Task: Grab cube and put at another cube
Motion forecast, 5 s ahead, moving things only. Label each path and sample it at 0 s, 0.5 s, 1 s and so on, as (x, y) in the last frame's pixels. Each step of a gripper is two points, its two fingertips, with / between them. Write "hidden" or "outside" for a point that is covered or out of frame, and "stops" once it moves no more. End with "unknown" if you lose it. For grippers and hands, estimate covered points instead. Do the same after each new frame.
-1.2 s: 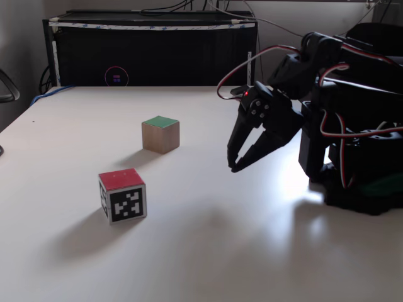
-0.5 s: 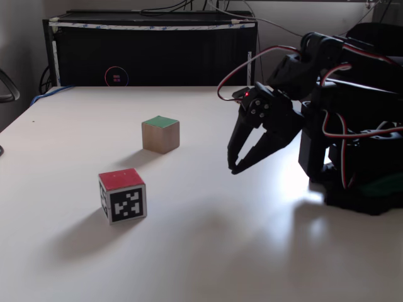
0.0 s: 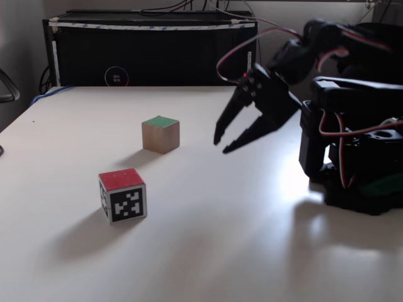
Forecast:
wooden cube with green top: (161, 135) (161, 135) (161, 135) (161, 135) (161, 135) (161, 135) (161, 135) (161, 135) (162, 133) (163, 110) (154, 116)
gripper: (224, 155)/(219, 151) (195, 124)/(171, 108) (190, 104)/(158, 87) (186, 110)/(154, 96) (178, 125)/(149, 113) (173, 132)/(143, 122) (171, 139)/(143, 130) (171, 143)/(150, 135) (172, 140)/(154, 134) (173, 119)/(150, 111) (196, 124)/(161, 117)

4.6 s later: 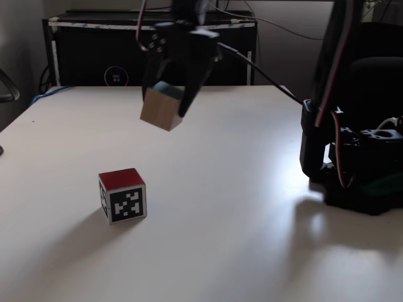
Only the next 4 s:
wooden cube with green top: (164, 106) (151, 119) (138, 133) (126, 146) (122, 154) (123, 160) stops
gripper: (176, 118)/(150, 109) (194, 129)/(158, 123) (157, 143)/(122, 137) (141, 156)/(109, 150) (142, 164)/(110, 160) (143, 165)/(87, 158) (171, 105)/(107, 88) (226, 49)/(183, 5) (229, 127)/(227, 125)

